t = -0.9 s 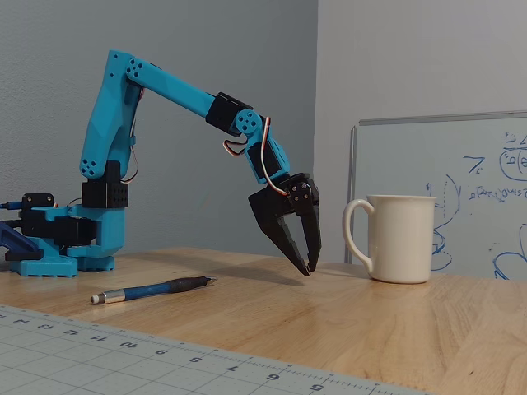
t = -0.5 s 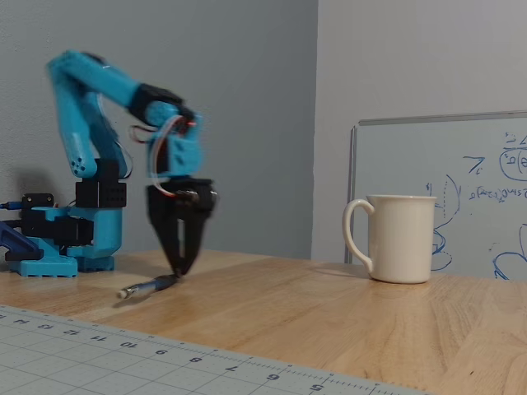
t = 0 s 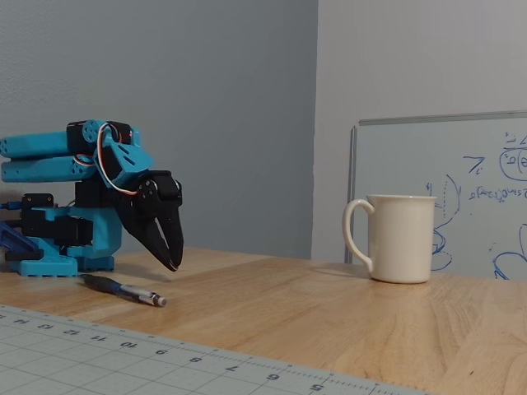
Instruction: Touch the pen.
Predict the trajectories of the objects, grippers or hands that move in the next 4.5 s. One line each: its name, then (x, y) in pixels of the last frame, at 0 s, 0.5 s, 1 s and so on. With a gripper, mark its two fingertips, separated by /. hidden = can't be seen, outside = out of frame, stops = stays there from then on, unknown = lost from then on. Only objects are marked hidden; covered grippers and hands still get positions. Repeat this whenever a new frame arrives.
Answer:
gripper: (177, 270)/(177, 270) (177, 270)/(177, 270) (177, 270)/(177, 270) (193, 239)/(193, 239) (192, 200)/(193, 200) (104, 239)/(104, 239) (139, 264)/(140, 264) (133, 284)/(133, 284) (132, 286)/(132, 286) (132, 291)/(132, 291)

